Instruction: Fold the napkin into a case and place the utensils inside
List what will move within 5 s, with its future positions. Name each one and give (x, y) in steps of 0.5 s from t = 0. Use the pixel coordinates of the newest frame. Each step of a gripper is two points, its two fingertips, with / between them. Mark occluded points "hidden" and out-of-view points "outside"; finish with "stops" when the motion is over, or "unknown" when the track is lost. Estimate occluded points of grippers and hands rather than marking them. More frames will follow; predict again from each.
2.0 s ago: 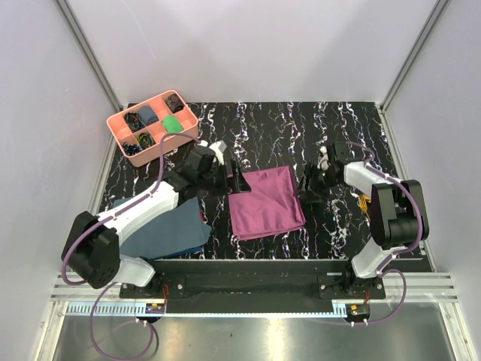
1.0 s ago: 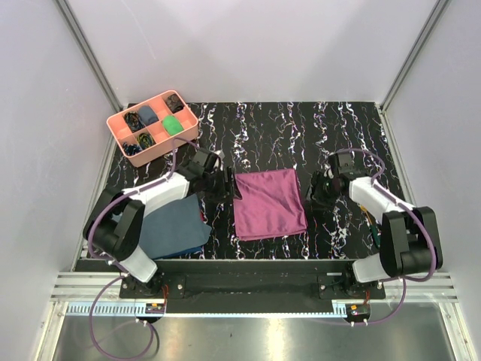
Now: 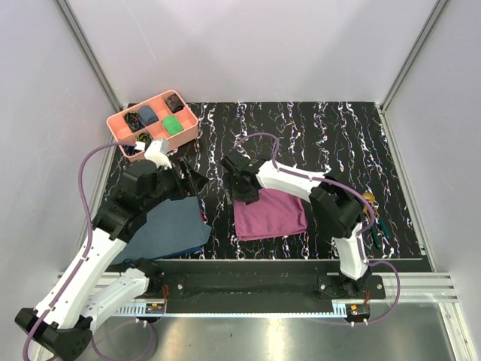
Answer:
magenta napkin: (268, 205) (268, 205) (266, 205) (262, 210) (266, 210) (273, 208) (275, 208) (276, 208) stops
robot's left gripper: (190, 181)/(209, 179) (193, 184)/(212, 184) (192, 185)/(210, 185) (194, 188)/(212, 187) (206, 193)/(219, 190) (218, 198)/(227, 195) (236, 205)/(244, 201) (239, 205)/(250, 196) (248, 196)/(255, 189) (253, 197)/(255, 195) (252, 199)/(252, 199)
robot's right gripper: (230, 205)/(246, 203) (231, 208)/(245, 206) (237, 206)/(239, 206) (233, 210)/(233, 210) (240, 207)/(240, 207) (251, 205)/(251, 205) (252, 204)/(252, 204) (252, 204)/(252, 204) (252, 206)/(252, 206) (252, 207)/(252, 207) (254, 202)/(260, 206)

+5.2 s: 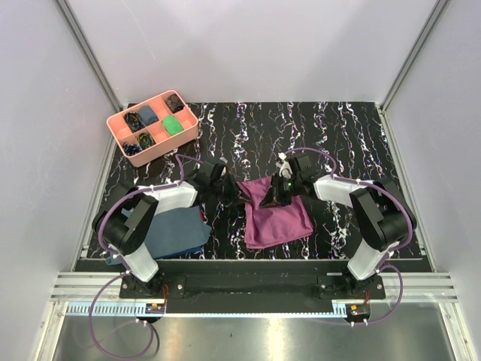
magenta napkin: (276, 213) (279, 213) (282, 212) (286, 212) (287, 212) (288, 211) (288, 211) (287, 209) (286, 207) stops
robot's left gripper: (250, 201)/(250, 201) (250, 201)/(250, 201) (270, 197)/(270, 197) (274, 197)/(274, 197) (273, 198)/(273, 198) (281, 198)/(281, 198) (280, 201)/(280, 201) (279, 198)/(279, 198) (279, 197)/(279, 197) (275, 198)/(284, 194) (253, 181)/(261, 180)
robot's right gripper: (260, 206)/(262, 206) (263, 211)/(263, 211) (260, 212)/(260, 212) (271, 208)/(271, 208) (277, 211)/(277, 211) (277, 213)/(277, 213) (282, 214)/(282, 214) (287, 214)/(287, 214) (279, 221)/(279, 221) stops

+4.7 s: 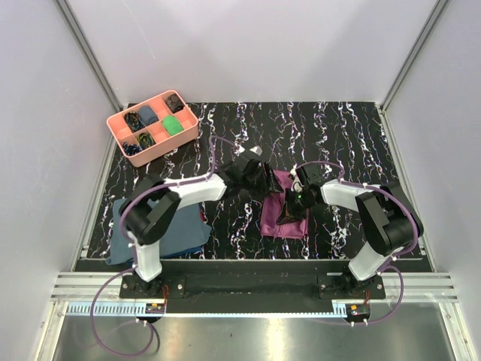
robot's left gripper: (271, 194)/(282, 190) (243, 179)/(252, 178) (252, 190)/(258, 189) (259, 186)/(265, 185) (269, 181)/(269, 181) (276, 175)/(276, 175) (276, 174)/(276, 174) (279, 172)/(279, 172) (287, 177)/(287, 177) (289, 177)/(289, 177) (297, 175)/(298, 175)
robot's right gripper: (278, 223)/(278, 223) (278, 223)/(278, 223) (278, 223)/(278, 223) (278, 222)/(278, 222) (278, 222)/(278, 222) (279, 207)/(279, 207) (291, 174)/(291, 174) (289, 177)/(289, 177) (288, 176)/(288, 176) (297, 171)/(297, 171) (299, 178)/(299, 178)

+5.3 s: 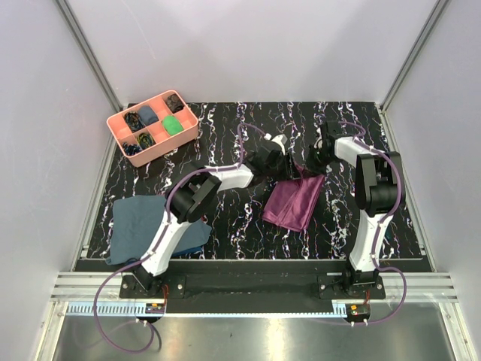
magenta napkin: (295, 200) (287, 205) (283, 208) stops
robot's left gripper: (295, 176)/(301, 176) (286, 177)/(296, 177) (263, 181)/(271, 182) (273, 192)/(278, 192) (275, 181)/(282, 181) (275, 165)/(287, 169) (274, 172)/(282, 178) (276, 176)/(282, 181) (277, 173)/(283, 179) (279, 177)/(282, 180) (277, 177)/(277, 177)
robot's right gripper: (301, 177)/(301, 177) (285, 177)/(285, 177) (276, 183)/(276, 183) (285, 179)/(286, 180) (287, 189)/(289, 189) stops

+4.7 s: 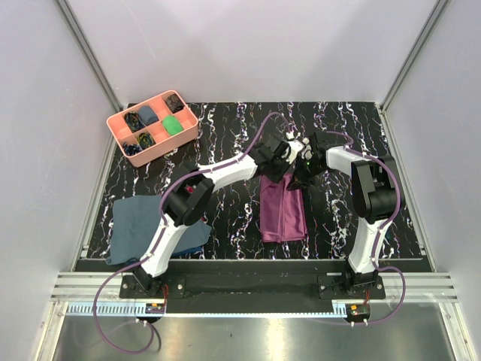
robot's left gripper: (281, 177)/(281, 178) (270, 175)/(270, 175) (268, 173)/(268, 173) (265, 169)/(275, 175) (267, 167)/(270, 168) (269, 173)/(269, 173) (271, 177)/(272, 177) (273, 180)/(273, 180) (272, 179)/(272, 179) (264, 174)/(278, 176) (277, 189)/(292, 195)
robot's right gripper: (288, 188)/(289, 189) (288, 188)/(289, 189) (288, 188)/(289, 189) (288, 188)/(289, 189) (283, 184)/(288, 186) (267, 211)/(268, 211) (269, 219)/(269, 220) (266, 232)/(267, 232) (264, 232)/(265, 233) (273, 210)/(284, 217) (298, 200)/(318, 212)

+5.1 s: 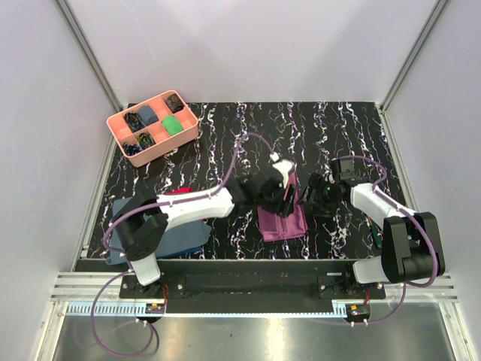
magenta napkin: (280, 206) (276, 207) (275, 207) (275, 207) (274, 207) (273, 208) (272, 209) (274, 212) (276, 214) stops
robot's left gripper: (278, 202)/(292, 209) (279, 207)/(298, 219) (291, 217)/(307, 227) (294, 225)/(304, 231) (289, 228)/(289, 228) (289, 224)/(289, 224) (288, 225)/(288, 225) (285, 226)/(293, 231) (276, 183)/(276, 183) (280, 189)/(280, 189) (281, 189)/(281, 189)
robot's right gripper: (297, 202)/(314, 213) (287, 214)/(301, 223) (314, 190)/(331, 207) (310, 190)/(327, 205) (302, 191)/(316, 204) (296, 194)/(305, 204) (295, 185)/(302, 193) (297, 189)/(297, 189) (297, 189)/(297, 189) (298, 189)/(298, 189) (287, 183)/(287, 183)

